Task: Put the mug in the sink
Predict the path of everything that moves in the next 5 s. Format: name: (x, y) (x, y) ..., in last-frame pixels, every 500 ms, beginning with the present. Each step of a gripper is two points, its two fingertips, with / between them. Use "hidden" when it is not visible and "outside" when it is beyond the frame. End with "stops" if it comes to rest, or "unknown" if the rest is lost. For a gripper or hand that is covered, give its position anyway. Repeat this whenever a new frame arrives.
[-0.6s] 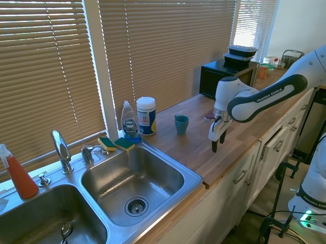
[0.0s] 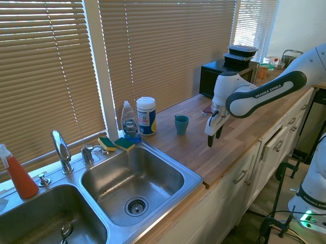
teal mug: (181, 125) (181, 125) (181, 125) (181, 125) (181, 125) (181, 125) (180, 125) (179, 126) (172, 128) (160, 139) (146, 157)
gripper: (217, 139)/(210, 146) (201, 124)/(192, 129) (188, 117)/(177, 121) (182, 121)/(171, 125) (180, 127)/(169, 131) (179, 129)/(171, 132) (177, 131)/(173, 133) (174, 131)/(174, 131) (167, 129)/(167, 129) (159, 140)/(159, 141) (139, 164)/(139, 164)

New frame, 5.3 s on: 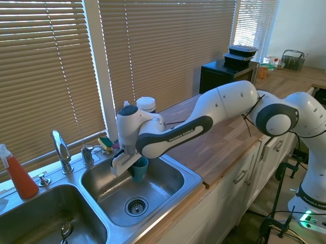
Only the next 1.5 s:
teal mug: (140, 169) (139, 181) (139, 187) (138, 190)
gripper: (134, 178)/(134, 178) (133, 189)/(133, 189) (134, 196)/(134, 196) (132, 195)/(130, 197)

